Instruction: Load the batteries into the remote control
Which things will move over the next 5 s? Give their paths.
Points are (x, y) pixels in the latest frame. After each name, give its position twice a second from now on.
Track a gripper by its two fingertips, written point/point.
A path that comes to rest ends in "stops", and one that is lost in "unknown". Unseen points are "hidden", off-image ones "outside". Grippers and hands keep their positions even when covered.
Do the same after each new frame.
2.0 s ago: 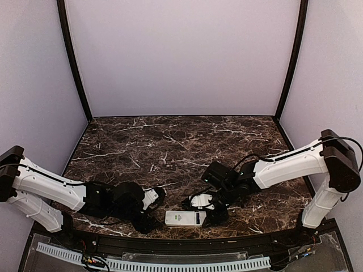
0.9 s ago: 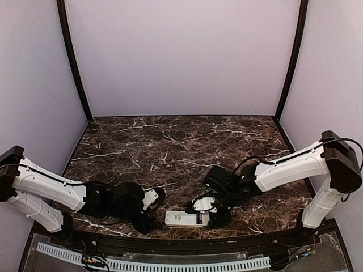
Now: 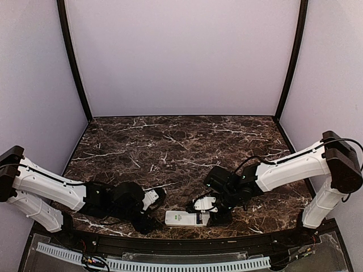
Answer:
robot's left gripper: (152, 212)/(162, 226) (152, 212)/(162, 226) (152, 212)/(162, 226) (152, 212)/(162, 226) (150, 210)/(160, 224) (150, 210)/(160, 224) (150, 210)/(160, 223) (150, 210)/(160, 223) (150, 210)/(160, 223) (143, 194)/(157, 208) (136, 211)/(148, 218)
robot's right gripper: (208, 226)/(206, 213) (208, 226)/(206, 213) (203, 223)/(202, 211) (203, 225)/(203, 212) (202, 226)/(202, 213) (203, 227)/(203, 214) (200, 226)/(200, 213) (200, 228)/(200, 213) (192, 211)/(195, 193) (206, 157)/(215, 147) (213, 212)/(221, 212)

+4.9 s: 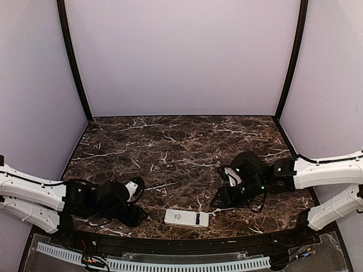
robot's left gripper: (136, 208)/(148, 216) (140, 213)/(152, 221) (152, 207)/(163, 214) (155, 206)/(165, 214) (155, 208)/(165, 215) (154, 210)/(164, 217) stops
robot's right gripper: (211, 204)/(220, 204) (212, 222)/(220, 223) (207, 220)/(213, 222) (204, 220)/(210, 221) (204, 219)/(209, 220) (202, 218)/(207, 220) (207, 218)/(214, 219) (204, 220)/(210, 222) (201, 221)/(206, 222) (200, 220)/(205, 221) (200, 218)/(206, 219)

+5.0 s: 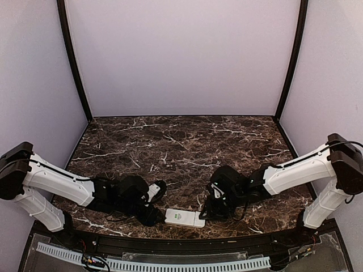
robot's left gripper: (156, 212)/(165, 219) (156, 212)/(165, 219) (155, 212)/(164, 220) (155, 212)/(163, 220) (154, 212)/(163, 220) (154, 212)/(163, 219) (153, 210)/(162, 217) (153, 210)/(162, 217) (159, 209)/(167, 216) (148, 200)/(159, 211) (132, 188)/(149, 202)
robot's right gripper: (200, 218)/(206, 219) (200, 216)/(208, 217) (199, 209)/(199, 209) (197, 212)/(197, 212) (194, 217)/(194, 217) (202, 211)/(202, 211) (223, 222)/(223, 222) (221, 222)/(221, 222) (207, 221)/(207, 221) (209, 205)/(223, 201) (170, 220)/(176, 198)

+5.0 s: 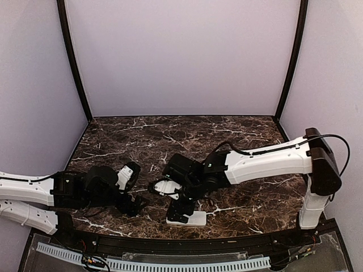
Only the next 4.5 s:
white remote control: (187, 218) (187, 218) (185, 214) (173, 162) (169, 143) (169, 146) (170, 164) (175, 188) (178, 201) (178, 201)
white battery cover: (201, 218) (201, 218) (199, 216) (183, 179) (174, 168) hidden hidden hidden hidden hidden
robot's left gripper: (132, 188)/(149, 202) (129, 184)/(146, 197) (128, 180)/(144, 194) (152, 168)/(159, 191) (174, 137)/(177, 164) (177, 146)/(179, 163) (160, 182)/(170, 192) (166, 202)/(175, 212) (170, 197)/(183, 213) (155, 159)/(173, 174)
robot's right gripper: (170, 220)/(176, 198) (174, 225)/(177, 209) (174, 221)/(177, 209) (163, 154)/(167, 141) (165, 136)/(164, 122) (166, 138)/(166, 124) (199, 121)/(220, 115) (201, 148)/(224, 139) (202, 149)/(225, 140) (231, 139)/(252, 140)

